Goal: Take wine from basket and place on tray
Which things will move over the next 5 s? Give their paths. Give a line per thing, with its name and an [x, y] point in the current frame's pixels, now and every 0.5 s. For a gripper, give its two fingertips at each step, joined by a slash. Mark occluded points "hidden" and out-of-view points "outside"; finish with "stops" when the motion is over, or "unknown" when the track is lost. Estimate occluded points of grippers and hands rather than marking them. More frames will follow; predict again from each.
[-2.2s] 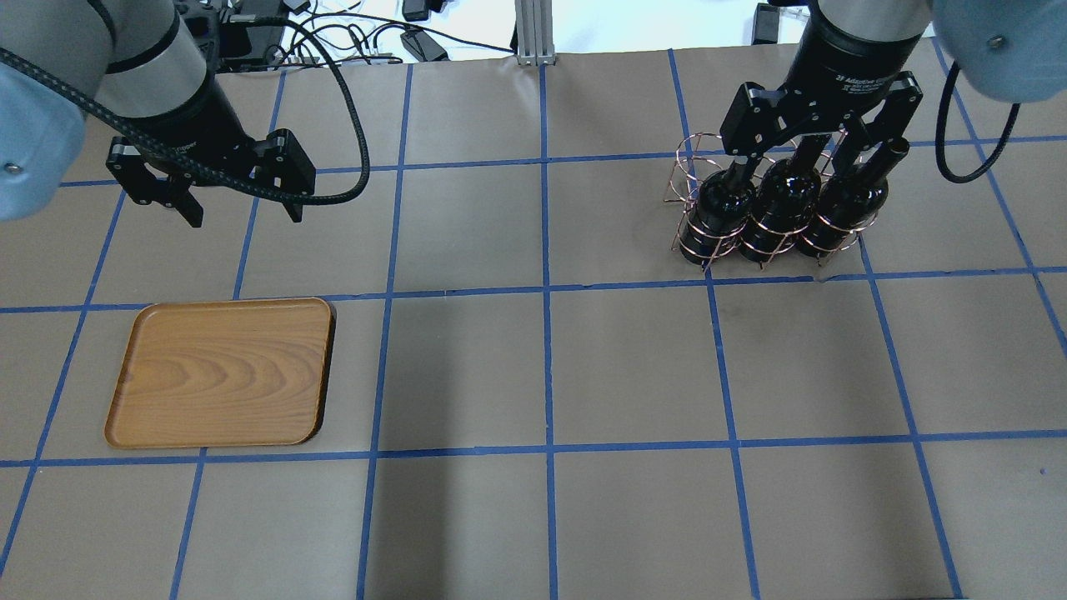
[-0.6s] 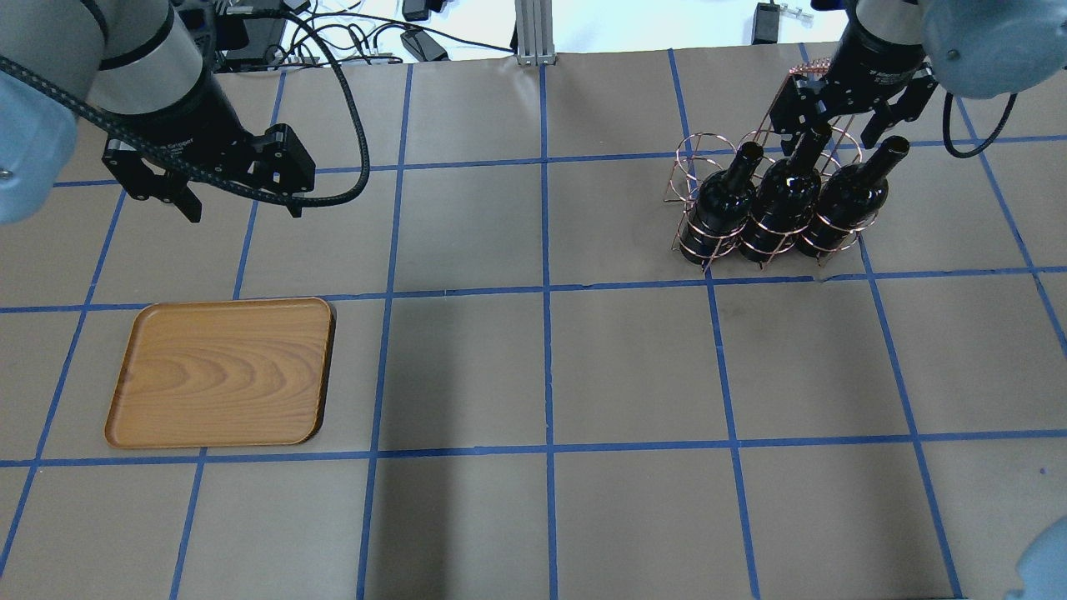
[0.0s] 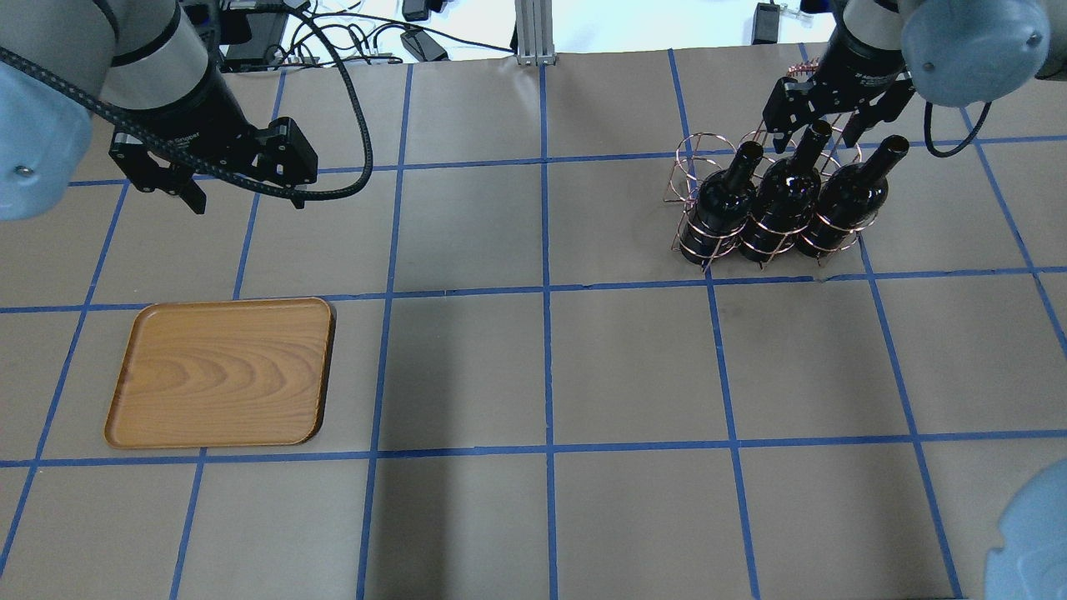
dark wine bottle: [785, 198] [785, 198] [786, 189] [794, 187] [743, 223] [594, 269] [499, 301] [497, 314] stops
robot's left gripper: [206, 205]/[297, 199] [199, 200]/[291, 193] [221, 189]/[309, 181] [239, 173]/[325, 162] [259, 161]/[340, 147] [268, 176]/[347, 164] [242, 185]/[322, 178] [192, 192]/[273, 187] [192, 201]/[273, 196] [171, 178]/[259, 168] [247, 181]/[334, 168]
robot's right gripper: [782, 148]/[845, 142] [786, 159]/[834, 155] [801, 152]/[826, 149] [832, 112]/[863, 111] [781, 166]/[820, 166] [559, 223]/[592, 228] [479, 265]/[507, 270] [467, 280]/[493, 285] [478, 293]/[503, 297] [479, 246]/[545, 255] [619, 185]/[716, 183]

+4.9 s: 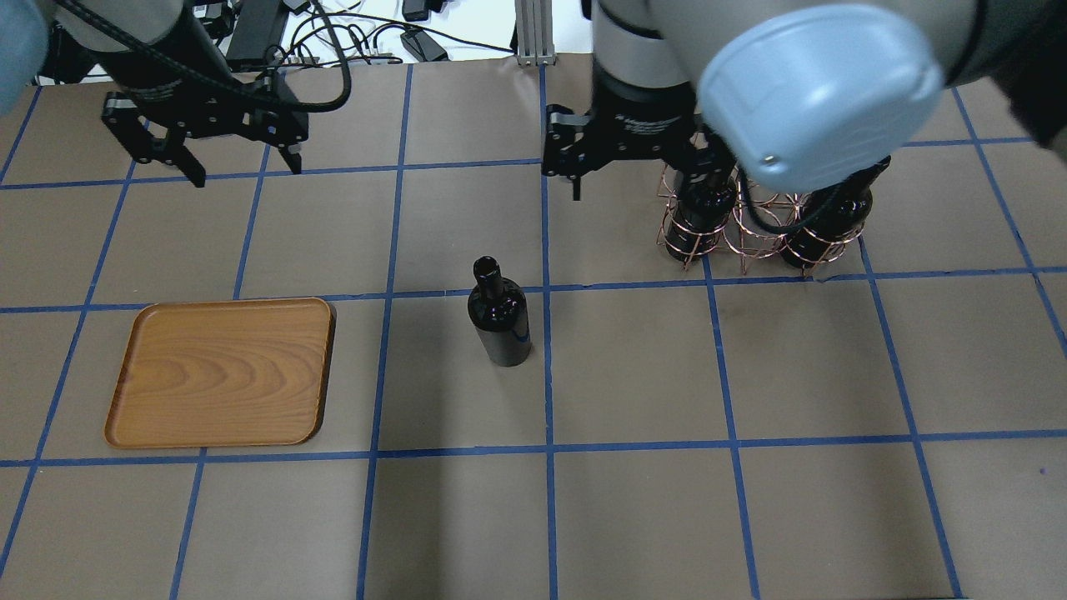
dark wine bottle: [499, 317] [499, 317] [499, 317] [498, 315] [488, 310] [385, 273] [295, 287] [211, 323] [168, 345] [176, 350] [180, 352]
robot's left gripper: [212, 180]/[300, 168] [393, 215]/[475, 201] [447, 268]/[520, 260] [454, 281]/[514, 274] [470, 276]/[498, 272] [376, 235]/[403, 234] [162, 218]/[190, 220] [101, 280]/[129, 282] [91, 310]/[118, 309] [89, 311]/[126, 310] [49, 297]/[124, 293]
robot's right gripper: [585, 191]/[679, 191] [707, 155]/[805, 145] [755, 146]/[852, 140] [762, 149]/[860, 143] [756, 155]/[853, 148] [759, 154]/[857, 147] [759, 153]/[858, 146] [763, 152]/[864, 145] [772, 151]/[877, 142] [776, 154]/[882, 145] [787, 155]/[896, 144]

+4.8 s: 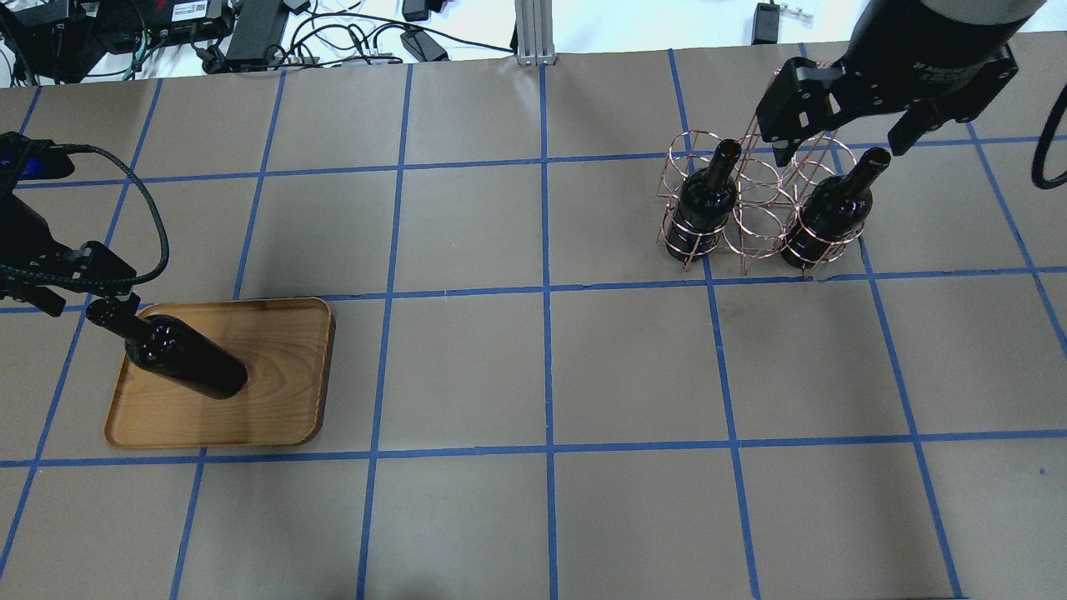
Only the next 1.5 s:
robot's left gripper: [67, 309]/[131, 307] [38, 256]/[120, 247] [152, 191]/[236, 174] [216, 191]/[304, 174]
robot's right gripper: [781, 156]/[888, 146] [776, 154]/[883, 145] [760, 112]/[864, 103] [753, 139]/[855, 130]

